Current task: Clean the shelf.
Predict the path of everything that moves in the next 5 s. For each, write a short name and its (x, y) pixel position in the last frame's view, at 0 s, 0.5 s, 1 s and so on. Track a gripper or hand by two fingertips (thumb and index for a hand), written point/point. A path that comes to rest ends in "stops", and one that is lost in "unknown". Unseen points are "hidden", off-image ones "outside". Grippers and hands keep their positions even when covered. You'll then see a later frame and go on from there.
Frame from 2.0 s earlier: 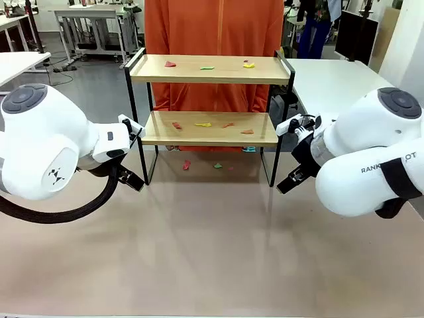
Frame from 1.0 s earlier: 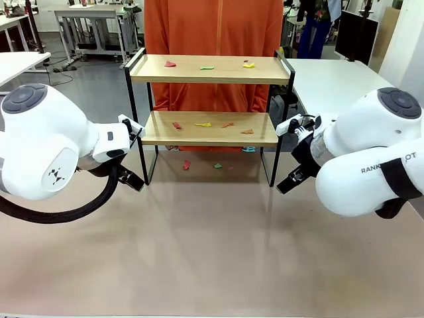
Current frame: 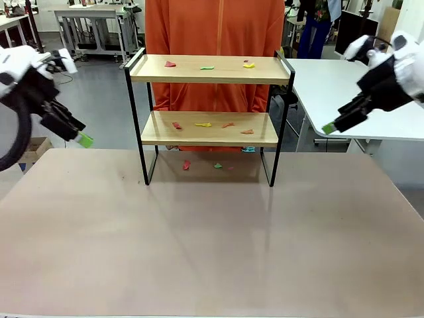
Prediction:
turquoise microfiber duster: (248, 143) (248, 143) (248, 143) (248, 143) (248, 143) (248, 143) (248, 143) (251, 139) (267, 120) (282, 101) (304, 92)
hand on the right: outside outside outside outside outside outside outside outside outside (278, 93)/(272, 101) (302, 83)/(293, 90)
robot's left gripper: (90, 145)/(85, 129) (72, 141)/(78, 123) (71, 139)/(77, 121) (68, 134)/(74, 119) (67, 120)/(75, 107) (63, 128)/(73, 112) (61, 130)/(74, 114) (51, 122)/(67, 107) stops
robot's right gripper: (340, 116)/(324, 131) (364, 122)/(357, 140) (361, 121)/(352, 140) (367, 116)/(360, 131) (370, 113)/(369, 125) (377, 115)/(380, 127) (377, 112)/(383, 124) (383, 105)/(391, 117) stops

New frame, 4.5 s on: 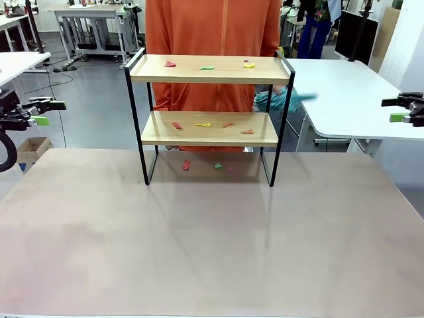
turquoise microfiber duster: (282, 101) (304, 92) (326, 83) (326, 81) stops
hand on the right: (278, 93)/(272, 101) (302, 83)/(293, 90) (326, 73)/(313, 79) (325, 71)/(313, 78) (325, 70)/(312, 77) (323, 68)/(310, 76) (322, 69)/(309, 78) stops
robot's right gripper: (382, 106)/(391, 118) (382, 106)/(391, 118) (382, 106)/(391, 118) (383, 106)/(391, 118) (420, 76)/(423, 83) (415, 57)/(404, 59) (405, 63)/(393, 64) (395, 70)/(370, 73) (373, 86)/(344, 89) (363, 99)/(335, 104) (359, 103)/(335, 108)

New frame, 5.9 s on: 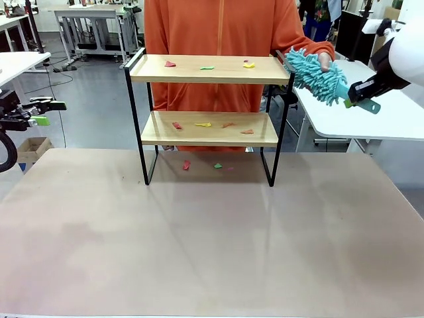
turquoise microfiber duster: (327, 80) (329, 82) (332, 83) (334, 84) (340, 85) (378, 104) (356, 145) (335, 187) (314, 228) stops
robot's right gripper: (353, 106)/(346, 107) (358, 105)/(354, 105) (359, 106)/(354, 107) (359, 106)/(354, 107) (369, 106)/(364, 107) outside outside (423, 187)/outside (398, 203)/(402, 207) stops

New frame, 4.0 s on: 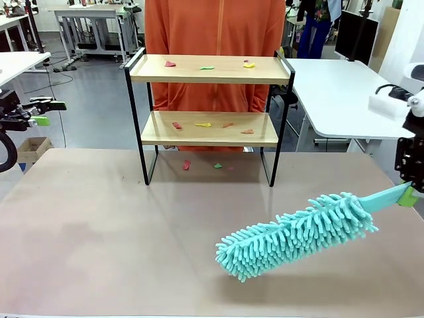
turquoise microfiber duster: (314, 228) (314, 228) (314, 228) (314, 228) (310, 222) (280, 186) (232, 135) (218, 130) (203, 125) (190, 118) (178, 110)
hand on the left: (173, 147)/(167, 148) (176, 146)/(170, 148) (180, 146)/(174, 147) (183, 145)/(178, 146) (185, 147)/(179, 148) outside outside outside (174, 146)/(168, 147) stops
hand on the right: outside outside outside (225, 117)/(226, 123) (225, 117)/(226, 123) (229, 115)/(231, 121) (245, 108)/(250, 114) outside outside outside outside
robot's right gripper: (398, 203)/(402, 207) (398, 203)/(402, 207) (398, 203)/(402, 207) (398, 203)/(402, 207) (398, 203)/(402, 207) (357, 174)/(359, 177) (279, 145)/(275, 146) (256, 144)/(251, 144) (251, 145)/(247, 146) (202, 135)/(197, 134) (186, 124)/(180, 123)

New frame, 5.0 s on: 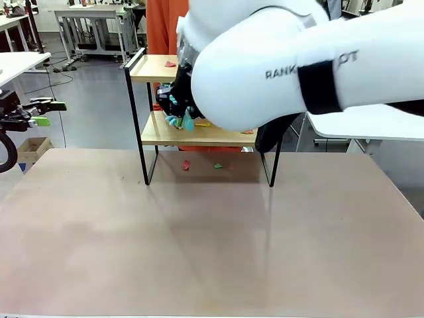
turquoise microfiber duster: (178, 110) (174, 110) (171, 110) (167, 110) (162, 118) (161, 125) (164, 126) (177, 127) (202, 127) (235, 125) (266, 124)
robot's right gripper: (186, 124)/(180, 123) (181, 126)/(176, 125) (176, 127)/(170, 126) (161, 127)/(156, 126) (155, 136)/(150, 136) (152, 149)/(148, 148) (153, 148)/(148, 148) (170, 152)/(166, 152) (200, 152)/(196, 151) (238, 155)/(234, 154) (279, 157)/(274, 156)

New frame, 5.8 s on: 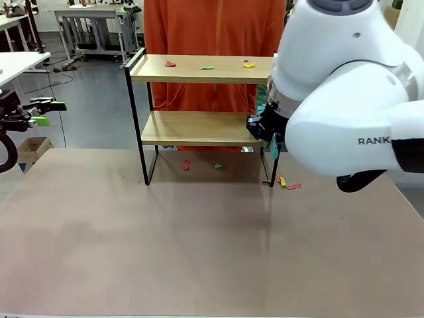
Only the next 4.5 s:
turquoise microfiber duster: (268, 117) (249, 122) (239, 137) (250, 172) (290, 205) (317, 215) stops
hand on the left: (174, 146)/(168, 147) (174, 146)/(168, 147) (174, 146)/(168, 147) (174, 146)/(168, 147) (174, 146)/(168, 147) (174, 146)/(168, 147) (174, 146)/(168, 147) (175, 146)/(169, 147) (190, 150)/(185, 152) (215, 156)/(211, 159)
robot's right gripper: (273, 148)/(268, 147) (267, 152)/(262, 152) (269, 165)/(264, 166) (292, 195)/(289, 196) (343, 221)/(340, 223) (383, 231)/(380, 234) stops

